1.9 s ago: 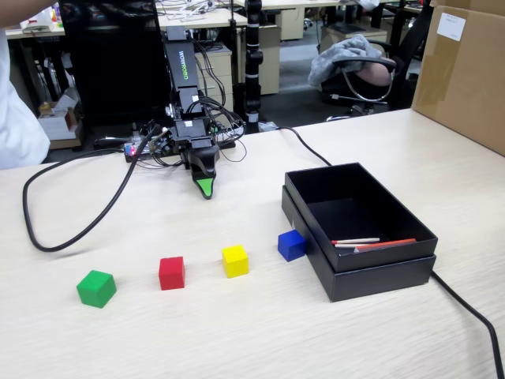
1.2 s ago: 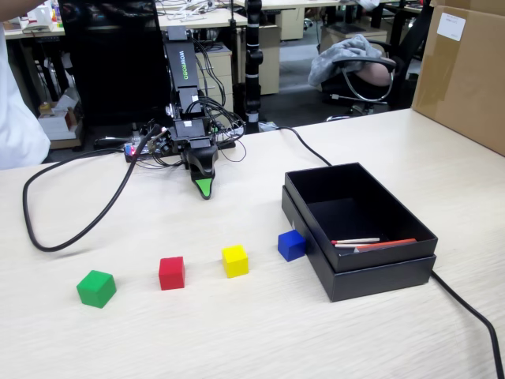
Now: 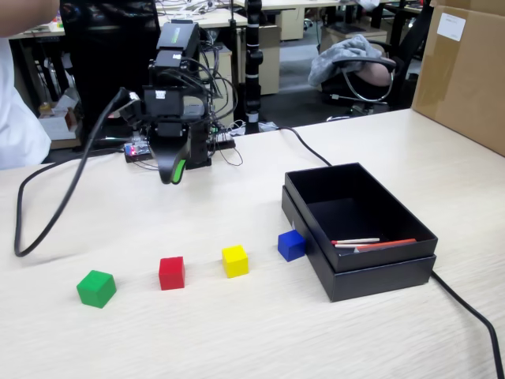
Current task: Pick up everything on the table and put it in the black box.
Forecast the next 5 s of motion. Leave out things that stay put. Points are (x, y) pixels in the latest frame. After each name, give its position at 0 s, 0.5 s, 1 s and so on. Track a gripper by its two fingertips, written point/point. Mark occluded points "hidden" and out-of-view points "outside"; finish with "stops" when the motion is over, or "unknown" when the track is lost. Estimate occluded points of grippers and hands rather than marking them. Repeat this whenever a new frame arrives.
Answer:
green cube: (96, 289) (96, 289) (96, 289) (96, 290) (142, 249) (199, 199) (275, 157) (321, 171) (326, 199) (325, 207) (326, 209)
black robot gripper: (175, 182)/(166, 182) (113, 222)/(83, 223) (107, 278)/(76, 297) (103, 282)/(72, 301) (144, 247)/(126, 261) (197, 202)/(195, 210) (266, 166)/(281, 166) (312, 176)/(333, 170) (318, 200)/(336, 201) (278, 192)/(290, 192) (228, 177)/(233, 171)

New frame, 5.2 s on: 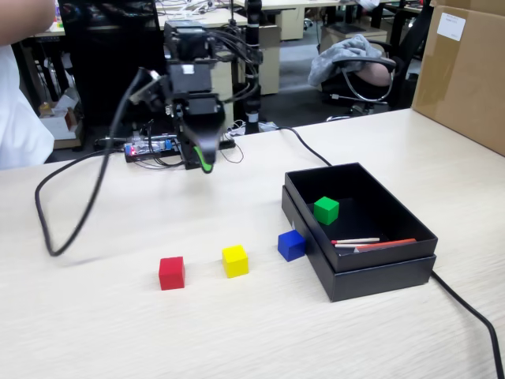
red cube: (172, 273) (172, 273) (172, 273) (172, 273) (172, 272) (173, 269) (240, 196) (296, 177) (316, 204) (328, 223) (332, 228)
black robot gripper: (208, 171)/(210, 163) (180, 188)/(178, 176) (171, 211)/(164, 208) (169, 249)/(158, 267) (170, 267)/(162, 290) (173, 270)/(167, 285) (236, 201)/(245, 210) (289, 181)/(306, 187) (309, 205)/(326, 211) (312, 201)/(335, 204) (273, 173)/(295, 172)

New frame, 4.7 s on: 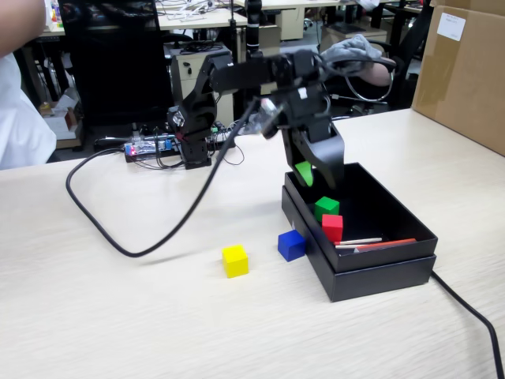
yellow cube: (235, 261) (235, 261) (235, 261) (235, 261) (235, 261) (235, 261) (234, 258) (265, 183) (299, 188) (327, 192) (328, 193)
black robot gripper: (308, 186)/(335, 186) (250, 164)/(269, 163) (242, 186)/(256, 189) (234, 207)/(244, 216) (226, 229)/(231, 242) (231, 254)/(238, 273) (231, 259)/(236, 274) (260, 186)/(273, 197) (294, 189)/(309, 197) (320, 191)/(339, 197) (318, 169)/(344, 171)

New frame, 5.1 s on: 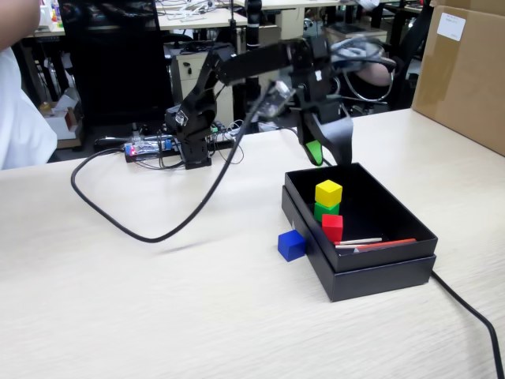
blue cube: (292, 246) (292, 246) (292, 246) (292, 246) (290, 243) (288, 212) (296, 181) (310, 165) (320, 164) (324, 184) (327, 204)
black robot gripper: (318, 165)/(346, 166) (269, 166)/(283, 163) (268, 192)/(284, 197) (274, 226)/(294, 243) (279, 239)/(294, 255) (280, 213)/(291, 225) (287, 185)/(299, 194) (300, 172)/(315, 177) (306, 163)/(326, 163) (303, 159)/(327, 154) (299, 155)/(328, 146)

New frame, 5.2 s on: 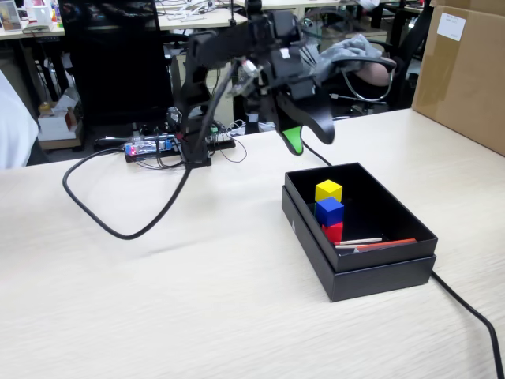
black robot gripper: (298, 154)/(328, 142) (238, 168)/(249, 153) (219, 180)/(225, 167) (217, 188)/(222, 173) (216, 195)/(220, 177) (216, 196)/(220, 175) stops

